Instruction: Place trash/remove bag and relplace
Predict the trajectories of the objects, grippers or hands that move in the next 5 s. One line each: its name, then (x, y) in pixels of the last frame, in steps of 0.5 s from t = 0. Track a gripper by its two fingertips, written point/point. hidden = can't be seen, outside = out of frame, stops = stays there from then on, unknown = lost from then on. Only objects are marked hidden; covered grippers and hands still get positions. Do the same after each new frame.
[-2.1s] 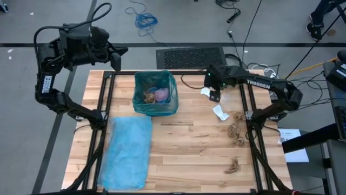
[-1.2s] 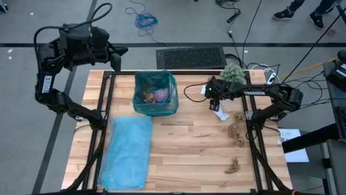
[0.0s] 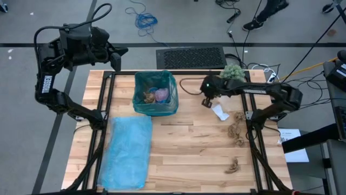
white paper scrap: hidden (171, 75) (157, 85) (153, 89) (153, 91) stops
robot's right gripper: (204, 93)/(204, 93) (183, 76)/(183, 76) (162, 86)/(162, 86) (160, 88)/(161, 83) (186, 70)/(189, 64) (206, 79)/(211, 74) (209, 79)/(214, 75) (212, 83)/(215, 80) (202, 77)/(202, 77) (172, 69)/(172, 69) (160, 88)/(160, 87)

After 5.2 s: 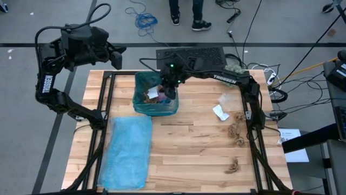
crumpled white paper: (221, 113) (221, 113) (221, 113) (221, 113) (221, 113) hidden hidden hidden hidden hidden (152, 100)
robot's right gripper: (160, 91)/(161, 86) (166, 86)/(167, 77) (202, 89)/(204, 81) (220, 111)/(223, 104) (219, 122)/(224, 115) (222, 120)/(224, 119) (206, 108)/(206, 108) (190, 78)/(190, 78) (170, 85)/(170, 85) (159, 91)/(159, 90) (162, 86)/(165, 80)

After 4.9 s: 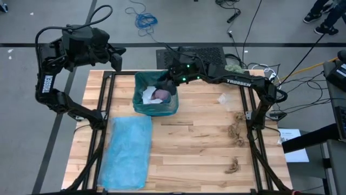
white paper scrap: (149, 92) (149, 92) (150, 92) (150, 92) (150, 92) (150, 92) (150, 92) (152, 92) (161, 94) (170, 96) (172, 97)
crumpled white paper: (152, 100) (152, 100) (152, 100) (152, 100) (152, 100) (152, 100) (152, 100) (154, 101) (164, 102) (173, 104) (175, 104)
clear plastic wrapper: (225, 101) hidden hidden hidden hidden hidden (161, 72) (146, 88) hidden hidden hidden
bin with teal liner: (156, 94) (156, 94) (156, 94) (156, 94) (156, 94) (156, 94) (156, 94) (158, 94) (168, 95) (179, 97) (181, 97)
robot's right gripper: (157, 86)/(159, 80) (203, 93)/(208, 85) (220, 106)/(225, 99) (221, 105)/(227, 101) (218, 106)/(218, 106) (192, 81)/(192, 81) (162, 79)/(162, 79) (151, 92)/(151, 92) (168, 97)/(168, 97) (179, 104)/(179, 104) (177, 103)/(177, 103)

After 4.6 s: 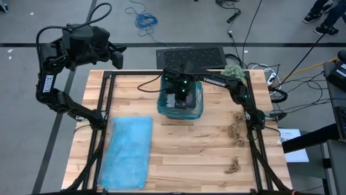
robot's left gripper: (126, 47)/(126, 47) (128, 48)/(128, 48) (130, 49)/(130, 49) (130, 49)/(130, 49) (129, 49)/(129, 49) (129, 49)/(129, 49) (130, 49)/(130, 49) (131, 47)/(131, 47) (146, 43)/(146, 43) (141, 38)/(141, 38) (142, 38)/(142, 38)
robot's right gripper: (178, 103)/(178, 103) (177, 103)/(177, 103) (179, 100)/(179, 100) (179, 100)/(179, 100) (176, 97)/(176, 97) (176, 94)/(176, 94) (175, 95)/(174, 92) (182, 94)/(182, 87) (195, 81)/(197, 75) (214, 95)/(216, 92) (234, 114)/(237, 112)

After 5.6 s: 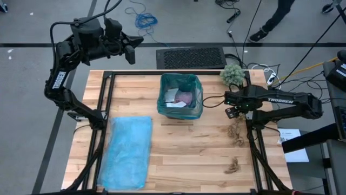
small brown twine wad: (239, 118) (239, 118) (239, 118) (237, 117) hidden hidden hidden hidden (171, 103) stops
robot's left gripper: (143, 39)/(143, 39) (142, 38)/(142, 38) (139, 39)/(139, 39) (139, 40)/(139, 40) (137, 40)/(137, 40) stops
robot's right gripper: (236, 115)/(243, 112) (229, 110)/(237, 110) (232, 111)/(240, 111) (232, 113)/(238, 113) (222, 114)/(222, 114) (218, 96)/(218, 96) (210, 79)/(210, 79) (177, 81)/(177, 81) (175, 94)/(178, 91) (213, 108)/(216, 103) (224, 123)/(230, 119)

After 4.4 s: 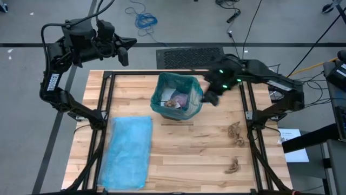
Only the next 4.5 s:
large brown twine wad: (234, 131) (234, 131) (234, 131) (233, 131) (225, 131) (213, 121) (206, 99) (200, 77) (181, 71) (170, 78)
robot's right gripper: (202, 102)/(205, 97) (222, 118)/(228, 114) (225, 132)/(232, 129) (226, 131)/(236, 130) (222, 131)/(223, 131) (210, 124)/(210, 124) (207, 114)/(207, 114) (196, 83)/(196, 83) (172, 70)/(172, 70) (168, 85)/(169, 83)

